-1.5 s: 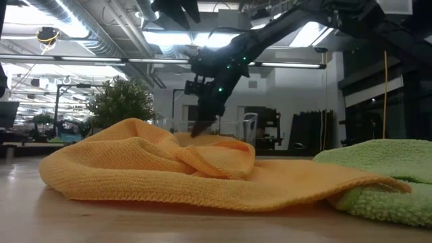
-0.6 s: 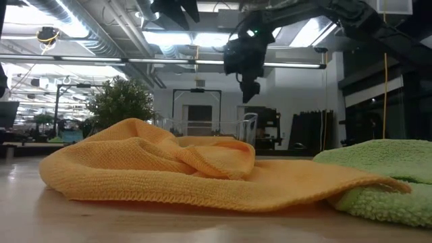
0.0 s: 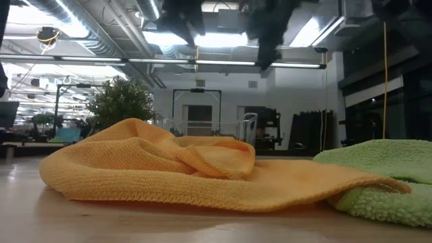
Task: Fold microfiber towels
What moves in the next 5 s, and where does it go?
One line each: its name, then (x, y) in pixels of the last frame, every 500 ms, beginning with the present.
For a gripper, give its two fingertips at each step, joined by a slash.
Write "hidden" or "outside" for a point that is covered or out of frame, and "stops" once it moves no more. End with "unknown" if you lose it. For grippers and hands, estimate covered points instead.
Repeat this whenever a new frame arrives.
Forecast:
clear plastic bin: (206, 136) (211, 136) (215, 136) (233, 136) (250, 136) (250, 136) (267, 136) (284, 137) stops
folded orange towel: (205, 146) (207, 146) (210, 146) (229, 147) (248, 148) (248, 148) (264, 148) (278, 149) stops
robot's left gripper: (195, 46)/(204, 37) (222, 98)/(231, 93) (256, 123)/(265, 120) (293, 116)/(303, 111) (224, 77)/(231, 72) (179, 109)/(180, 107) (209, 125)/(208, 128) (197, 111)/(198, 114) (183, 54)/(187, 46) (187, 54)/(192, 45) (187, 55)/(191, 47)
robot's right gripper: (260, 60)/(263, 69) outside outside outside outside outside outside outside (289, 74)/(296, 82) (267, 134)/(281, 140) (271, 147)/(285, 150)

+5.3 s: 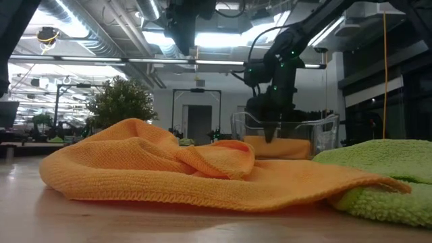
robot's left gripper: (187, 55)/(191, 47) (187, 55)/(192, 47) (187, 55)/(192, 46) (188, 55)/(192, 46) (189, 55)/(194, 46) (191, 54)/(196, 46) (194, 54)/(199, 46) stops
robot's right gripper: (269, 143)/(282, 144) (267, 139)/(281, 143) (269, 148)/(283, 150) (273, 152)/(282, 153) (274, 145)/(281, 146) (284, 134)/(296, 136) (289, 151)/(303, 154) (280, 138)/(295, 142) (252, 137)/(267, 140) (257, 150)/(273, 151) (260, 137)/(274, 138)

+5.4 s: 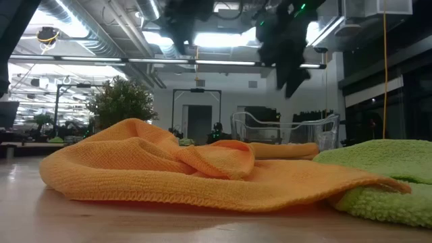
crumpled orange towel: (201, 171) (201, 171) (201, 171) (201, 171) (201, 172) (185, 176) (115, 190) (91, 194) (74, 184) (55, 175) (55, 175)
robot's left gripper: (183, 54)/(189, 45) (179, 40)/(182, 26) (168, 17)/outside (109, 37)/(108, 21) (149, 71)/(150, 53) (174, 158)/(177, 149) outside (17, 48)/(3, 11) (40, 156)/(20, 150) outside (49, 122)/(42, 115)
robot's right gripper: (280, 88)/(288, 97) (312, 42)/(317, 55) (327, 52)/(327, 67) (297, 39)/(301, 57) (287, 58)/(288, 78) (303, 61)/(309, 79) (305, 65)/(308, 80) (301, 65)/(305, 79) (298, 64)/(303, 78) stops

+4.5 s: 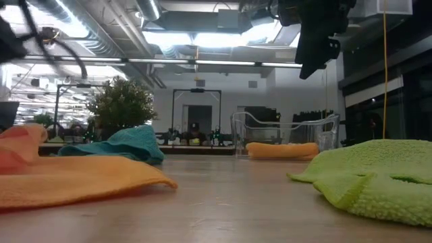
crumpled orange towel: (55, 175) (55, 175) (47, 168) stops
teal towel: (120, 148) (120, 148) (120, 148) (120, 148) (120, 149) (120, 149) (120, 150) (121, 150) (134, 143) (181, 122) (211, 113)
robot's left gripper: outside (49, 122)/(42, 115) outside outside (93, 37)/(98, 21) (108, 37)/(114, 24) (111, 38)/(117, 25) (114, 38)/(120, 25) (116, 38)/(122, 25) (171, 29)/(181, 12) (193, 61)/(205, 54)
robot's right gripper: (298, 64)/(303, 78) (295, 62)/(300, 77) (295, 62)/(300, 77) (272, 57)/(282, 72) (209, 69)/(215, 86) (147, 117)/(159, 116) (133, 153)/(146, 142) (145, 158)/(153, 150) (171, 138)/(171, 137) (197, 60)/(198, 60) (214, 46)/(214, 46)

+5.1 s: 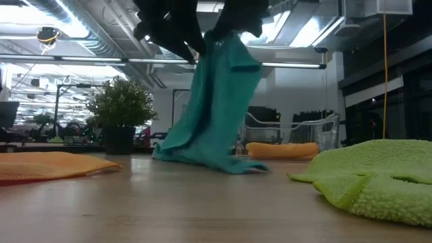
teal towel: (215, 111) (219, 102) (223, 92) (224, 86) (221, 84) (220, 82) (225, 83) (226, 82) (228, 84) (224, 84) (222, 83)
robot's left gripper: (192, 60)/(204, 55) (197, 59)/(210, 52) (196, 62)/(209, 53) (191, 65)/(204, 54) (194, 63)/(207, 52) (204, 66)/(217, 55) (198, 68)/(198, 68) (184, 43)/(184, 43) (178, 28)/(180, 23) (206, 27)/(215, 11) (215, 21)/(224, 4)
robot's right gripper: (215, 38)/(215, 39) (213, 26)/(213, 27) outside outside outside outside outside outside outside outside outside

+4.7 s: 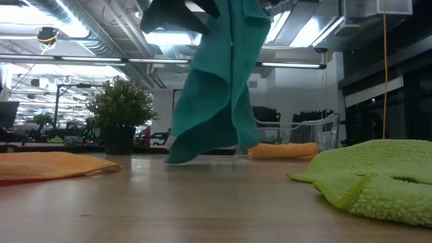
teal towel: (220, 83) (223, 83) (225, 82) (225, 82) (225, 82) (225, 82) (221, 83) (204, 131) (203, 134) (189, 139) (175, 145)
robot's left gripper: (208, 32)/(218, 18) (215, 11)/outside (218, 35)/(227, 23) (216, 56)/(222, 49) (203, 67)/(209, 59) (206, 64)/(209, 60) (192, 67)/(192, 67) (158, 64)/(158, 64) (156, 69)/(156, 69) (188, 44)/(188, 44) (102, 106)/(102, 106)
robot's right gripper: outside outside outside outside outside outside outside (223, 13)/(226, 25) (237, 24)/(237, 31) (258, 83)/(258, 93) (227, 79)/(232, 88)

